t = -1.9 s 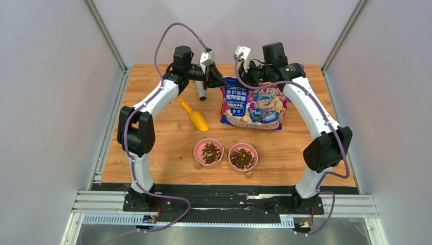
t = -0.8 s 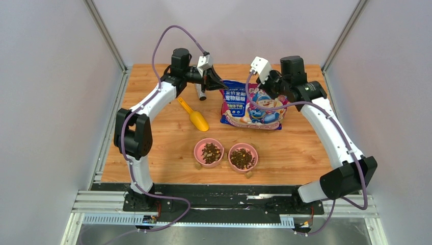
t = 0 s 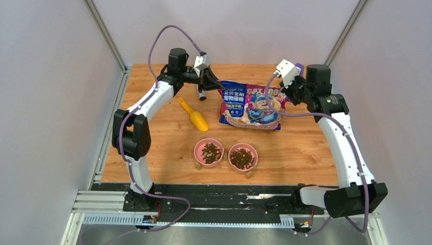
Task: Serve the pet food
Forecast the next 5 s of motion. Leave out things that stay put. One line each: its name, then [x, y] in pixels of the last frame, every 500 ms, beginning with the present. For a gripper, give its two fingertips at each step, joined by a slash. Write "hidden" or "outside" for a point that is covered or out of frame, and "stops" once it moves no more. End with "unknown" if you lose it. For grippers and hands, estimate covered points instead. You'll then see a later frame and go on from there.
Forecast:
blue and pink cat food bag: [252, 106] [241, 105] stops
robot's left gripper: [224, 87]/[224, 87] [211, 81]/[211, 81] [212, 78]/[212, 83] [212, 82]/[212, 83] stops
robot's right gripper: [288, 91]/[289, 91] [323, 96]/[323, 96] [279, 88]/[295, 76] [231, 88]/[241, 74] [220, 82]/[226, 72] [217, 80]/[220, 75] [215, 81]/[216, 80] [215, 81]/[215, 81] [222, 84]/[222, 83] [230, 85]/[230, 84] [252, 88]/[252, 88]

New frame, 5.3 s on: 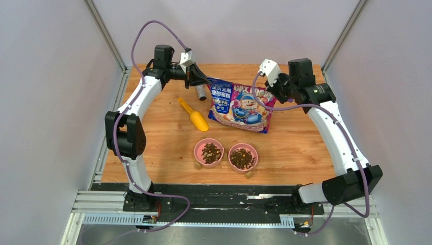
robot's left gripper: [210, 82]/[210, 82] [206, 79]/[206, 80] [203, 73]/[203, 81] [208, 76]/[208, 81] [209, 78]/[209, 82] [210, 79]/[210, 79] [210, 79]/[210, 79] [210, 78]/[210, 78] [210, 78]/[210, 78] [201, 68]/[202, 81] [191, 64]/[198, 76]
robot's right gripper: [273, 92]/[274, 92] [299, 92]/[300, 92] [265, 88]/[277, 75] [221, 84]/[228, 71] [214, 83]/[217, 77] [216, 82]/[216, 81] [229, 85]/[229, 84] [250, 87]/[250, 86] [271, 92]/[271, 91] [293, 95]/[296, 93] [294, 91]/[311, 84]

